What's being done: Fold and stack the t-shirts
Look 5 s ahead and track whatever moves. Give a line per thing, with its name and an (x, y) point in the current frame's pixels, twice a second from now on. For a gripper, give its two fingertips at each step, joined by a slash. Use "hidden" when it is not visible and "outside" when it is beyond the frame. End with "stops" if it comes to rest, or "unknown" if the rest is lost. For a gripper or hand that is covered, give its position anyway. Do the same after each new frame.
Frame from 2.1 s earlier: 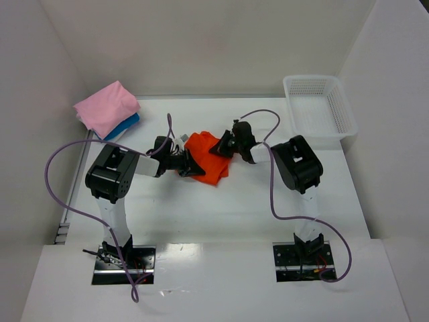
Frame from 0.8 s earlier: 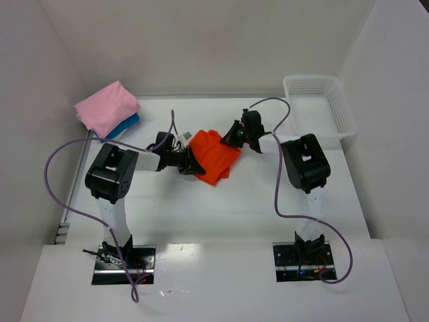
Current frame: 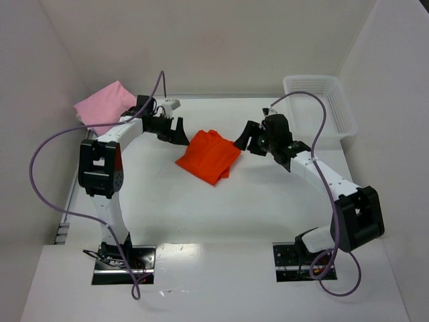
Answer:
orange folded t-shirt: (209, 156) (209, 156) (209, 156) (210, 160) (211, 163) (211, 163) (214, 163) (217, 163) (216, 163) (205, 154) (180, 130)
robot's left gripper: (177, 140)/(189, 143) (180, 148)/(189, 152) (185, 153)/(192, 156) (190, 167)/(195, 168) (186, 172)/(196, 171) (192, 163)/(206, 158) (202, 162)/(215, 155) (205, 166)/(213, 162) (204, 168)/(204, 168) (193, 152)/(193, 152) (166, 130)/(166, 130)
robot's right gripper: (234, 143)/(247, 147) (239, 157)/(244, 159) (240, 167)/(241, 167) (234, 158)/(235, 158) (233, 153)/(234, 153) (233, 152)/(233, 152) (230, 158)/(230, 158) (229, 155)/(229, 155) (228, 154)/(228, 154) (221, 144)/(238, 146) (235, 118)/(255, 119)

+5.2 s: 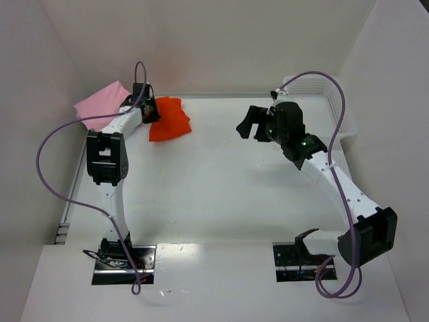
orange folded t-shirt: (168, 119) (158, 100) (144, 86) (128, 75) (123, 84) (119, 94) (115, 102) (112, 106) stops
robot's left gripper: (158, 120)/(158, 120) (154, 97)/(154, 97) (146, 87)/(146, 87) (121, 66)/(121, 66) (114, 62)/(114, 62) (105, 78)/(105, 78) (105, 110)/(105, 110) (105, 113)/(106, 111) (98, 112)/(107, 102) (75, 92)/(88, 83) (106, 98)/(118, 91)
robot's right gripper: (238, 127)/(258, 130) (242, 131)/(262, 135) (242, 133)/(262, 137) (241, 133)/(261, 137) (241, 133)/(261, 137) (240, 134)/(260, 138) (239, 135)/(258, 138) (237, 136)/(257, 139) (237, 135)/(257, 139) (238, 136)/(257, 141) (241, 137)/(260, 142)

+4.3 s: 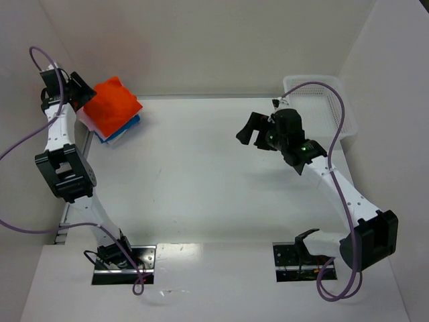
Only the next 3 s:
robot's left gripper: (84, 101)/(95, 92) (87, 87)/(100, 79) (106, 107)/(119, 100) (97, 84)/(110, 76) (101, 93)/(116, 84) (69, 57)/(91, 46) (98, 126)/(120, 117)
robot's right gripper: (237, 135)/(257, 140) (239, 138)/(258, 143) (242, 136)/(261, 142) (242, 135)/(261, 142) (251, 130)/(270, 138) (275, 108)/(296, 119) (278, 123)/(301, 132)

